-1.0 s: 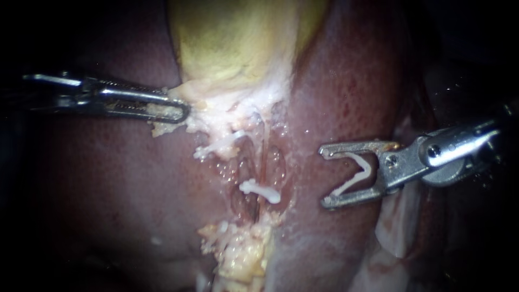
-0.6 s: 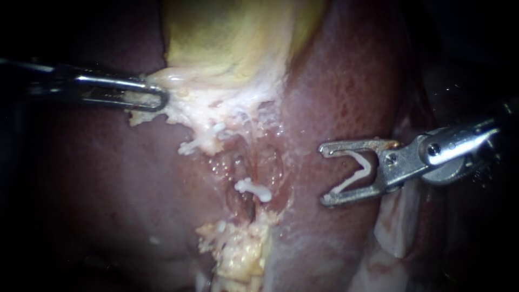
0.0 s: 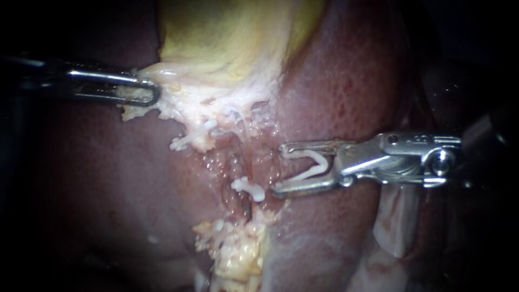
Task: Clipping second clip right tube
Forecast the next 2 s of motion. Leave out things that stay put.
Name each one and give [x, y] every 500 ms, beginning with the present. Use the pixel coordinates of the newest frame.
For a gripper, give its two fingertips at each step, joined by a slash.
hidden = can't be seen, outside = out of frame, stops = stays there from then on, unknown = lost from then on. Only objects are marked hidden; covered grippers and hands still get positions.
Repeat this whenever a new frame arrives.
white surgical clip: [307, 167] [268, 166] [255, 175] [254, 184] [252, 192]
right gripper: [281, 149]/[272, 191] [248, 155]/[233, 186] [229, 161]/[222, 198] [225, 175]/[221, 199] [222, 189]/[221, 201]

